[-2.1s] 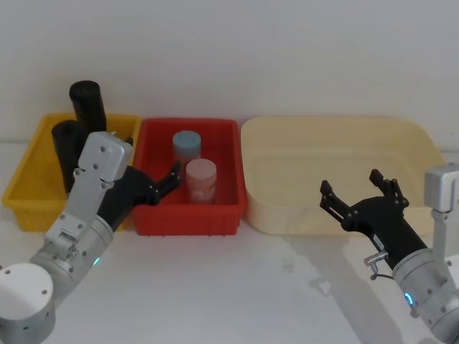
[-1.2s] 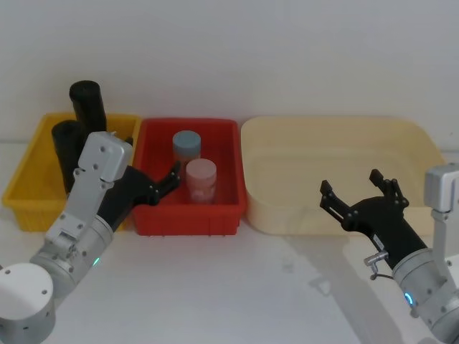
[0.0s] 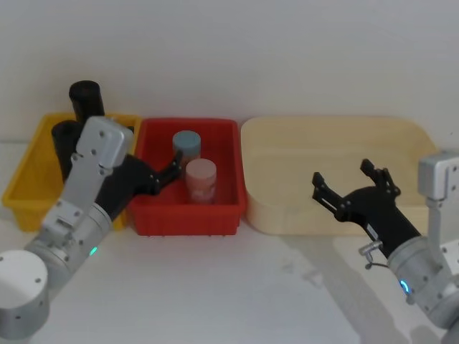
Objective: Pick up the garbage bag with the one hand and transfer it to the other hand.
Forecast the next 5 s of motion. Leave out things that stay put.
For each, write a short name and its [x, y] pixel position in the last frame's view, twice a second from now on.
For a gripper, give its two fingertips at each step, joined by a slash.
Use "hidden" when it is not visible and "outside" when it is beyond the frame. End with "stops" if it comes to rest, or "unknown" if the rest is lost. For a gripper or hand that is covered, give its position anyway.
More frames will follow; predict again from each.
robot's left gripper: [141, 139]/[186, 165] [78, 112]/[128, 140] [10, 116]/[63, 142] [11, 122]/[60, 144] [40, 133]/[84, 152] [65, 143]/[105, 162] [74, 147]/[113, 166] [76, 148]/[115, 166] [77, 148]/[115, 167] [77, 148]/[115, 167] [84, 151]/[110, 163]
robot's right gripper: [316, 184]/[362, 170] [263, 145]/[306, 127] [206, 132]/[245, 110] [180, 134]/[217, 111] [173, 142]/[209, 118] [171, 148]/[206, 125] [170, 157]/[204, 134] [168, 173]/[199, 150] [173, 181]/[204, 157] [177, 190]/[206, 165] [181, 189]/[202, 171]

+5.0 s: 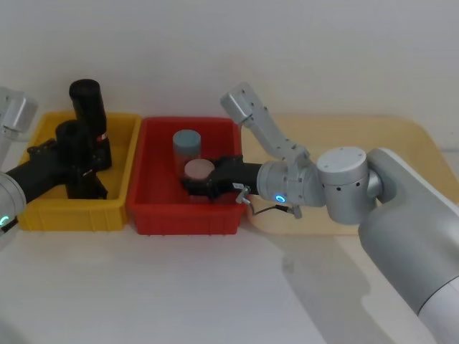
black garbage bag roll: [79, 164] [80, 165] [81, 162] [87, 141] [115, 98] [178, 80] [250, 78] [289, 80] [297, 81] [305, 82] [307, 82]
pink-lidded toothpick jar: [200, 181] [199, 182] [199, 179] [204, 157] [240, 123] [301, 115] [334, 135] [331, 167] stops
robot's left gripper: [84, 151]/[110, 163] [88, 153]/[104, 161] [91, 153]/[105, 160] [93, 127]/[108, 135] [126, 79]/[141, 88] [190, 65]/[203, 74] [270, 66]/[282, 74] [306, 68]/[318, 75] [317, 69]/[328, 76] [320, 69]/[332, 76] [321, 69]/[332, 77]
robot's right gripper: [181, 189]/[202, 171] [182, 189]/[201, 172] [182, 188]/[201, 171] [181, 163]/[201, 144] [220, 122]/[242, 103] [290, 118]/[315, 100] [320, 131]/[347, 114] [321, 138]/[358, 115] [307, 139]/[342, 113] [298, 136]/[333, 108] [298, 129]/[335, 102]

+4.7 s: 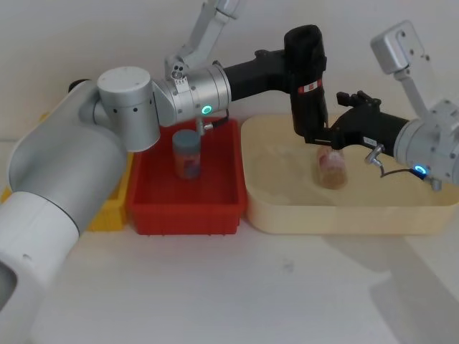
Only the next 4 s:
black garbage bag roll: [307, 82] [308, 82] [308, 82] [303, 83] [301, 83] [313, 81] [340, 79] [367, 133] [372, 147]
robot's left gripper: [321, 69]/[332, 76] [321, 69]/[333, 77] [322, 69]/[333, 76] [321, 69]/[333, 76] [321, 69]/[333, 76] [317, 65]/[340, 80] [312, 62]/[343, 84] stops
robot's right gripper: [300, 132]/[336, 104] [291, 128]/[328, 102] [278, 124]/[312, 100] [279, 118]/[300, 104] [277, 118]/[298, 104] [281, 116]/[302, 102] [316, 111]/[339, 100] [353, 115]/[389, 105] [366, 118]/[409, 109]

